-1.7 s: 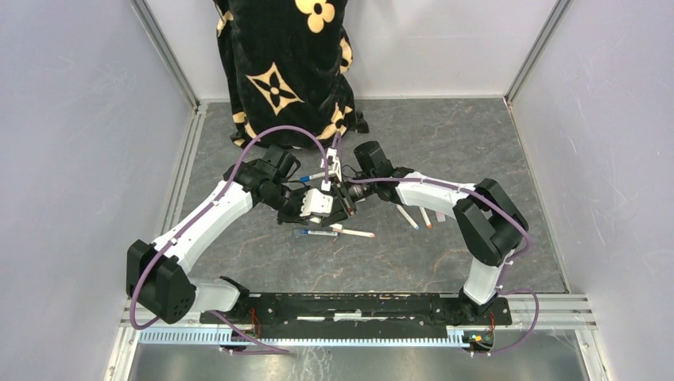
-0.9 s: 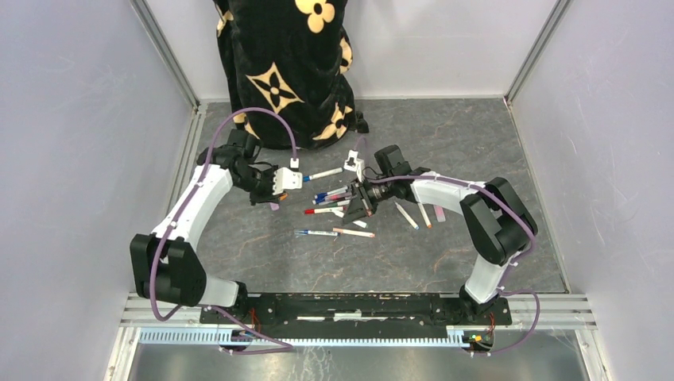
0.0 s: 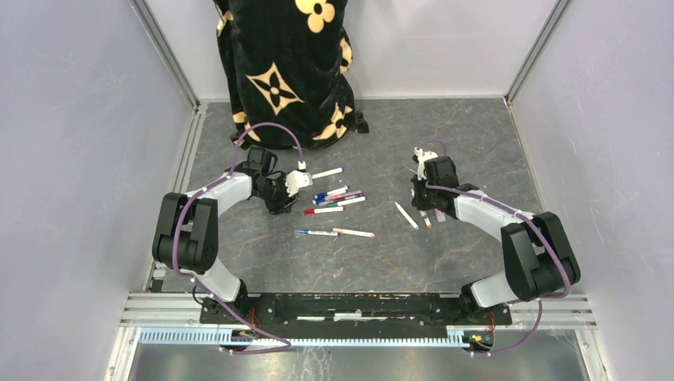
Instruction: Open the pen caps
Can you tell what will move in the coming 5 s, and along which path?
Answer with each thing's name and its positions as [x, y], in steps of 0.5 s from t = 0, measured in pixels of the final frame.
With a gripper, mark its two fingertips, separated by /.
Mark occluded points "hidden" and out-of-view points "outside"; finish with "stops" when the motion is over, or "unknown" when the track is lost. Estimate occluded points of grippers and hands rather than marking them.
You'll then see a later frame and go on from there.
white marker with peach end: [354, 233] [354, 233] [354, 231] [354, 230] [355, 228] [337, 217] [327, 223] [325, 228] [325, 225] [328, 223] [371, 215]
peach cap: [337, 229] [337, 229] [338, 227] [339, 224] [340, 222] [320, 210] [310, 216] [310, 221] hidden hidden hidden
robot's left gripper: [287, 200]/[290, 211] [287, 163]/[298, 184] [251, 127]/[275, 142] [250, 133]/[273, 148] [258, 145]/[279, 161] [284, 185]/[291, 210] [308, 205]/[306, 229] [311, 219]/[309, 229] [311, 223]/[310, 226] [310, 219]/[309, 222] [281, 204]/[281, 207]
robot's right gripper: [416, 202]/[416, 202] [411, 206]/[417, 204] [383, 205]/[395, 198] [353, 230]/[358, 221] [357, 227]/[357, 227] [340, 216]/[340, 216] [328, 225]/[328, 225] [325, 226]/[325, 226] [319, 228]/[319, 225] [322, 225]/[322, 225] [364, 216]/[364, 216]

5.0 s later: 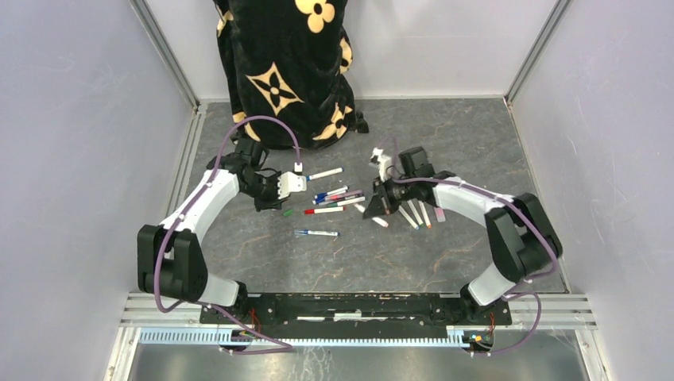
white marker with peach end: [372, 215] [419, 199] [427, 208] [431, 211] [431, 211] [431, 211] [431, 211] [431, 211] hidden hidden [431, 211]
white marker with teal end: [345, 202] [345, 202] [345, 202] [345, 202] [345, 202] [345, 202] [345, 202] [345, 202] [352, 208] [344, 205] [322, 210]
teal cap: [332, 204] [332, 204] [332, 204] [332, 204] [332, 204] [332, 204] [332, 204] [332, 204] [338, 203] [329, 199] [308, 205]
white marker with dark blue cap: [332, 193] [332, 193] [332, 193] [332, 193] [332, 193] [332, 193] [332, 193] [332, 193] [330, 187] [329, 177] [329, 177]
white marker with dark blue cap: [329, 198] [329, 198] [329, 198] [329, 198] [329, 198] [329, 198] [329, 198] [329, 198] [326, 191] [326, 183] [326, 182]
robot's left gripper: [281, 204]/[281, 207] [282, 203]/[283, 206] [282, 184]/[289, 199] [267, 145]/[282, 166] [260, 142]/[277, 164] [266, 157]/[280, 178] [268, 162]/[280, 183] [268, 162]/[280, 183] [270, 166]/[281, 187] [281, 183]/[284, 207] [303, 197]/[298, 222]
robot's right gripper: [365, 215]/[365, 215] [415, 195]/[415, 195] [426, 202]/[427, 202] [418, 195]/[431, 193] [357, 193]/[365, 183] [355, 205]/[359, 197] [354, 203]/[359, 193] [353, 203]/[357, 195] [363, 214]/[364, 212] [359, 211]/[359, 211] [339, 213]/[339, 213]

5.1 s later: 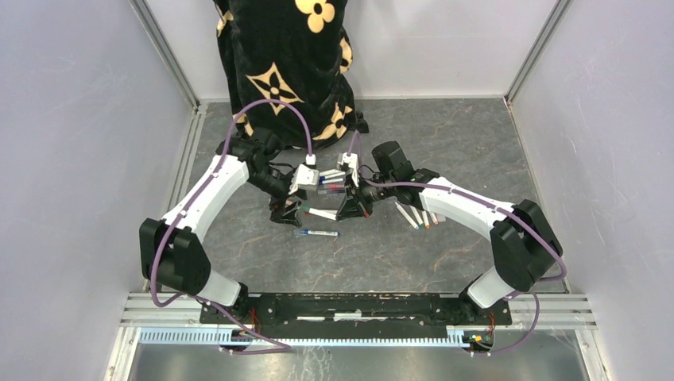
white marker with teal end: [318, 211] [320, 212] [322, 213] [323, 215] [366, 216] [396, 200] [405, 204] stops
teal cap: [303, 207] hidden hidden hidden hidden hidden [288, 193] stops
robot's left gripper: [306, 200]/[302, 224] [307, 215]/[306, 217] [308, 217]/[308, 217] [305, 212]/[305, 213] [281, 192]/[281, 193] [285, 191]/[287, 197] [283, 180]/[289, 192] [276, 137]/[290, 160] [264, 131]/[283, 152] [272, 150]/[287, 169] [273, 155]/[285, 174]
robot's right gripper: [337, 216]/[337, 216] [335, 219]/[335, 219] [321, 221]/[322, 215] [321, 217]/[321, 217] [360, 215]/[360, 215] [397, 202]/[397, 202] [404, 202]/[407, 200] [403, 201]/[408, 199] [351, 190]/[361, 179] [344, 187]/[349, 179] [345, 187]/[348, 183]

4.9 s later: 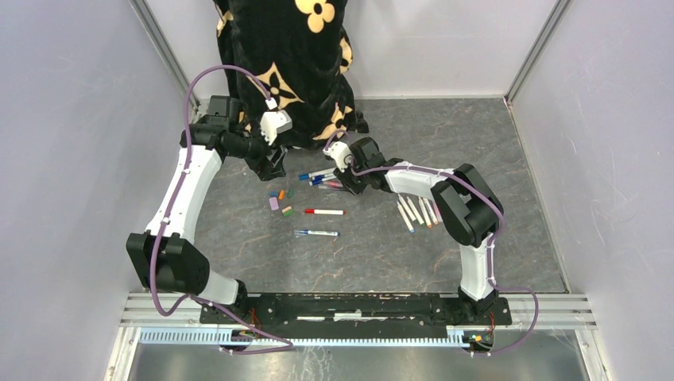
dark purple pen: [339, 189] [341, 194] [343, 199] [340, 202] [316, 198] [315, 209] [319, 211] [325, 211] [358, 218] [386, 206] [399, 212]
robot's left gripper: [273, 154]/[286, 173] [275, 158]/[286, 177] [276, 162]/[286, 181] [278, 166]/[287, 186] [290, 187]/[290, 211] [299, 201]/[296, 213] [301, 209]/[300, 211] [302, 206]/[301, 208] [270, 188]/[270, 190] [285, 196]/[285, 197] [283, 190]/[286, 198]
robot's right gripper: [345, 188]/[348, 183] [349, 197]/[349, 197] [349, 205]/[351, 201] [348, 206]/[348, 206] [328, 201]/[328, 201] [324, 212]/[324, 212] [316, 212]/[317, 207] [309, 210]/[309, 210] [345, 219]/[345, 219] [381, 201]/[381, 201] [390, 203]/[394, 201]

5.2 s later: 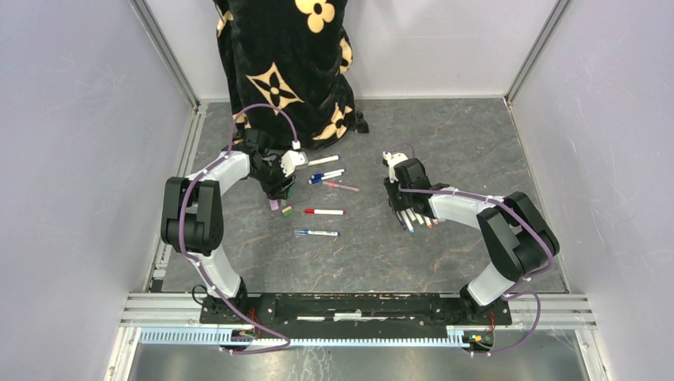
translucent red pen: [339, 186] [339, 186] [340, 188] [339, 192] [335, 197] [325, 203] [318, 209] [318, 211] [318, 211] [339, 209] [366, 204]
robot's left gripper: [282, 185]/[287, 197] [270, 136]/[283, 155] [254, 136]/[274, 156] [260, 144]/[278, 164] [279, 179]/[286, 202] [300, 189]/[299, 213] [305, 201]/[304, 212] [303, 209]/[303, 210] [303, 208]/[303, 208] [295, 197]/[295, 197] [282, 189]/[282, 189]
robot's right gripper: [390, 202]/[395, 200] [362, 175]/[375, 166] [340, 193]/[346, 184] [344, 193]/[346, 190] [337, 198]/[337, 198] [320, 201]/[320, 201] [320, 208]/[320, 208] [319, 209]/[319, 207] [311, 215]/[312, 212] [322, 210]/[322, 210] [355, 208]/[356, 208]

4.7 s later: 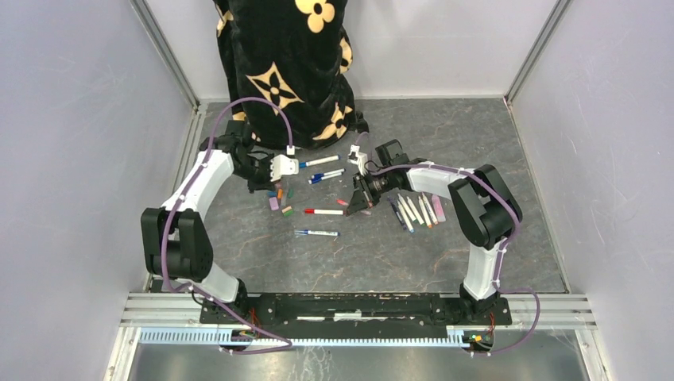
translucent red pen: [354, 207] [377, 201] [382, 204] stops
robot's left gripper: [276, 187]/[276, 188] [284, 190]/[285, 194] [284, 188]/[286, 197] [281, 153]/[289, 170] [271, 132]/[285, 157] [263, 132]/[280, 154] [263, 134]/[280, 156] [263, 138]/[280, 160] stops
robot's right gripper: [347, 213]/[347, 213] [370, 204]/[371, 203] [380, 204]/[382, 203] [381, 202]/[383, 201] [353, 176]/[366, 166] [329, 165]/[334, 157] [330, 172]/[334, 165] [335, 178]/[342, 168] [327, 182]/[336, 171] [330, 184]/[337, 175] [335, 182]/[336, 181]

